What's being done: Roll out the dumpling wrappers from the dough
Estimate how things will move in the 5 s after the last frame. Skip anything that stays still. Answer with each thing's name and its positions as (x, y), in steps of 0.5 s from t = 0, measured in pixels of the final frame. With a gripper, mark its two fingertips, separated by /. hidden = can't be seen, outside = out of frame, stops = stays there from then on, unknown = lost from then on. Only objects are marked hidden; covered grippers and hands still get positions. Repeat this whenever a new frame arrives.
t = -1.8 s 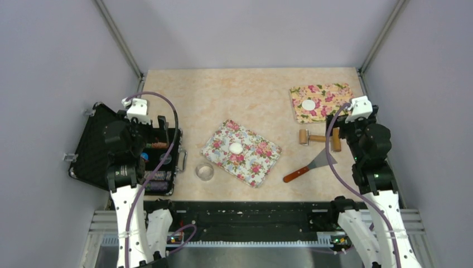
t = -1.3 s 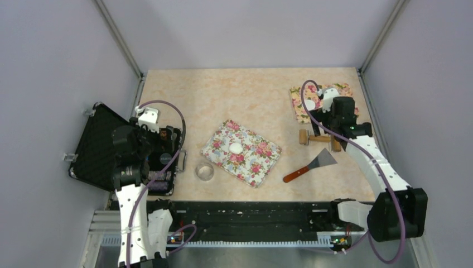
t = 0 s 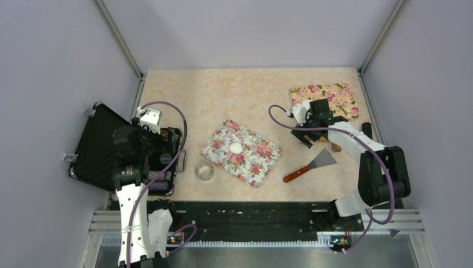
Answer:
wooden double-ended roller: (321, 138) (321, 138) (320, 135) (319, 117) (304, 90) (294, 100) (295, 102) (294, 103) (285, 106) (266, 132) (259, 150)
robot's left gripper: (155, 129)/(177, 135) (155, 129)/(177, 135) (156, 129)/(177, 135) (153, 120)/(175, 126) (207, 74)/(226, 91) (274, 105)/(284, 128) (276, 109)/(288, 130) (282, 116)/(290, 129) (280, 122)/(283, 129) (245, 138)/(245, 146) (240, 148)/(241, 156)
robot's right gripper: (306, 141)/(317, 127) (313, 144)/(319, 131) (311, 138)/(312, 133) (310, 120)/(312, 117) (304, 70)/(307, 70) (295, 100)/(297, 102) (296, 92)/(297, 94) (294, 93)/(295, 96) (288, 95)/(296, 99) (288, 128)/(297, 110) (278, 147)/(278, 125)

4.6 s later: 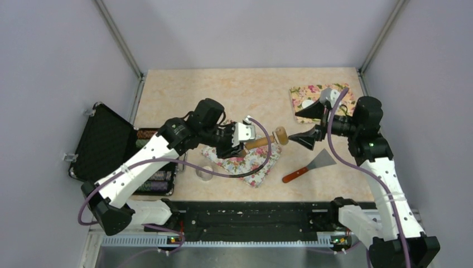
wooden double-ended roller: (261, 143) (258, 153) (259, 150) (259, 149) (257, 150) (255, 144) (254, 141) (256, 139) (258, 136) stops
robot's left gripper: (242, 147)/(243, 155) (242, 144)/(243, 152) (243, 142)/(245, 149) (242, 142)/(244, 149) (241, 142)/(243, 149) (239, 137)/(241, 143) stops
robot's right gripper: (289, 135)/(295, 114) (276, 149)/(276, 127) (276, 137)/(282, 119) (283, 136)/(287, 117) (281, 145)/(282, 126) (277, 147)/(276, 128) (267, 147)/(269, 130) (260, 146)/(264, 131) (257, 144)/(261, 131) (257, 142)/(258, 137) (258, 141)/(259, 136)

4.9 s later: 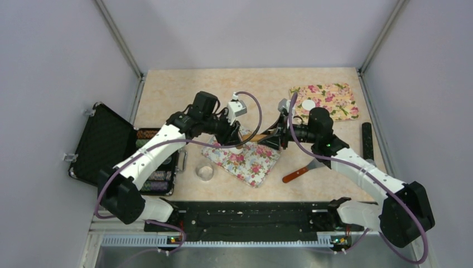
wooden double-ended roller: (259, 137) (262, 131) (283, 117) (290, 113) (290, 115) (290, 115) (290, 115) (290, 116) (290, 117) (290, 117) (274, 124)
light blue floral tray: (241, 153) (241, 153) (241, 153) (241, 153) (240, 153) (245, 149) (250, 146) (251, 145) (251, 145) (252, 145) (259, 131)
white dough lump: (236, 148) (236, 148) (236, 148) (236, 148) (235, 147) (239, 145) (245, 143) (245, 143) (245, 143) (246, 143) (259, 133)
robot's left gripper: (239, 138)/(242, 144) (227, 121)/(238, 138) (208, 120)/(222, 135) (209, 119)/(220, 129) (221, 127)/(221, 128) (222, 127)/(222, 127) (219, 133)/(224, 133) (216, 103)/(231, 108) (225, 111)/(232, 123) (230, 120)/(232, 125) (231, 128)/(231, 128)
robot's right gripper: (257, 141)/(259, 136) (266, 133)/(269, 128) (286, 121)/(290, 116) (296, 117)/(301, 112) (294, 119)/(299, 114) (294, 119)/(299, 115) (294, 119)/(299, 114) (294, 120)/(298, 115) (293, 121)/(298, 116) (293, 121)/(297, 116) (279, 127)/(282, 121)

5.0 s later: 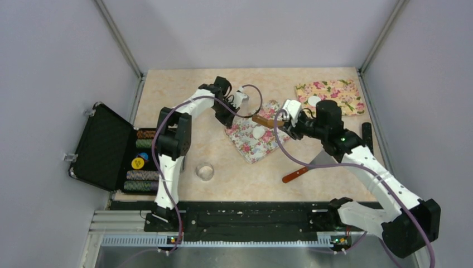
wooden double-ended roller: (273, 124) (267, 127) (262, 137) (259, 143) (258, 146) (257, 147) (256, 147) (256, 148) (258, 149) (259, 150) hidden
light blue floral tray: (259, 131) (255, 139) stops
robot's left gripper: (231, 128)/(231, 128) (223, 136)/(224, 137) (224, 127)/(230, 133) (230, 132)/(230, 132) stops
robot's right gripper: (279, 126)/(282, 120) (275, 127)/(277, 120) (265, 138)/(266, 131) (261, 143)/(260, 137) (261, 146)/(260, 139) (261, 147)/(259, 140) (260, 146)/(259, 140) (260, 148)/(259, 142) (261, 151)/(261, 145) (265, 155)/(263, 149) (260, 140)/(258, 134)

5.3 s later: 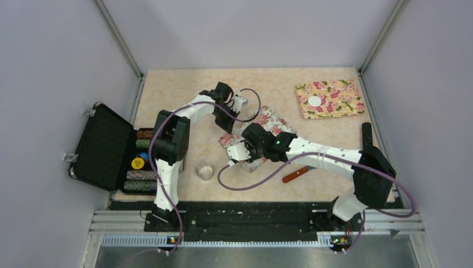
robot's right gripper: (259, 146)/(258, 140) (258, 145)/(256, 139) (257, 144)/(255, 138) (259, 148)/(258, 142) (260, 150)/(259, 144) (261, 151)/(259, 145) (262, 153)/(260, 147) (262, 153)/(261, 147) (263, 154)/(261, 148) stops

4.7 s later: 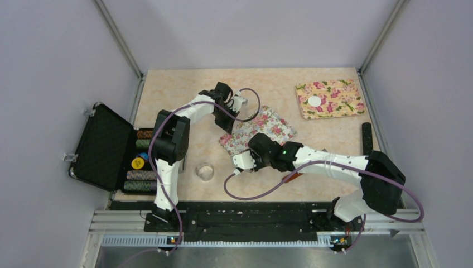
wooden double-ended roller: (256, 153) hidden hidden hidden hidden hidden hidden (262, 137) (262, 137) (262, 138) (266, 141)
robot's right gripper: (264, 156)/(262, 150) (265, 157)/(263, 151) (267, 161)/(266, 154) (269, 160)/(267, 154) (269, 154)/(267, 148) (265, 146)/(264, 140) (260, 132)/(261, 125) (264, 139)/(267, 134) (261, 132)/(264, 130) (262, 133)/(266, 132) (267, 138)/(271, 137)

